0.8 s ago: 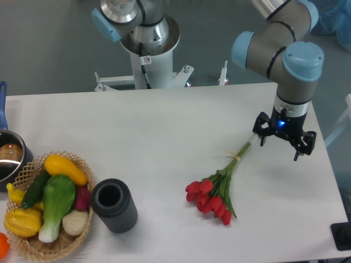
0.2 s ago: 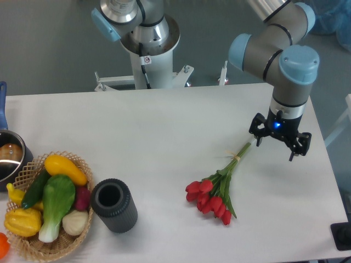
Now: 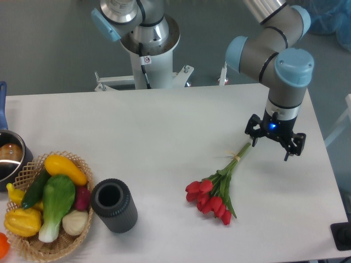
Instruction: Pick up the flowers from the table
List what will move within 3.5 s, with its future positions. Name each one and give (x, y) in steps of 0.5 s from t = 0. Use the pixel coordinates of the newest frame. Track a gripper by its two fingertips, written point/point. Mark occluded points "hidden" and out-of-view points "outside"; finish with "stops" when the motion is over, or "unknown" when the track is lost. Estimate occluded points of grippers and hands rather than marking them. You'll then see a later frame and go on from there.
bunch of red tulips: (218, 186) (218, 186) (218, 186) (218, 186) (218, 186) (218, 186) (228, 184) (244, 181)
gripper: (284, 157)/(255, 145) (272, 158)/(244, 144) (249, 169)/(222, 154) (231, 181)/(206, 165) (231, 186)/(207, 170) (217, 184)/(217, 183) (224, 180)/(224, 180) (242, 179)/(242, 179)

